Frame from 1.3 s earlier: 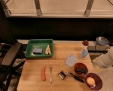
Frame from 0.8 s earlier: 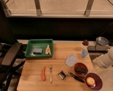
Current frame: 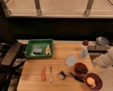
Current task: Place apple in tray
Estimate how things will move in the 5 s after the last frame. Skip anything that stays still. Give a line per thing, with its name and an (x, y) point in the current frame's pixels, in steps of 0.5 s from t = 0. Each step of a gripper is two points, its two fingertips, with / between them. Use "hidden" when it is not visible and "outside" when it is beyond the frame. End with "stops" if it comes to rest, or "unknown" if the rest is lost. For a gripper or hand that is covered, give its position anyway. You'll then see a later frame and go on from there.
red-yellow apple: (91, 81) (91, 81) (91, 81) (91, 81) (91, 81) (91, 81) (91, 81) (91, 81) (91, 81) (92, 78) (92, 67)
robot's right gripper: (93, 72)/(94, 61) (93, 72)/(94, 61) (93, 72)/(94, 61) (93, 76)/(90, 64) (95, 79)/(92, 68) (95, 84)/(93, 72) (95, 87)/(93, 75) (93, 87)/(91, 76) (91, 85)/(89, 77) (92, 79)/(91, 78) (93, 68)/(93, 67)

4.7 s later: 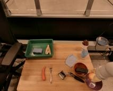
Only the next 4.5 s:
red-yellow apple: (93, 76) (92, 62) (78, 55) (78, 55) (73, 51) (61, 46) (53, 45) (53, 45) (51, 42) (46, 41)
robot's right gripper: (93, 76)/(92, 75) (91, 61)/(91, 61) (79, 55)/(79, 54) (78, 56)/(78, 55) (73, 51)/(73, 50) (60, 46)/(60, 45) (53, 45)/(53, 44) (54, 45)/(54, 44) (51, 42)/(50, 41) (46, 41)/(46, 41)

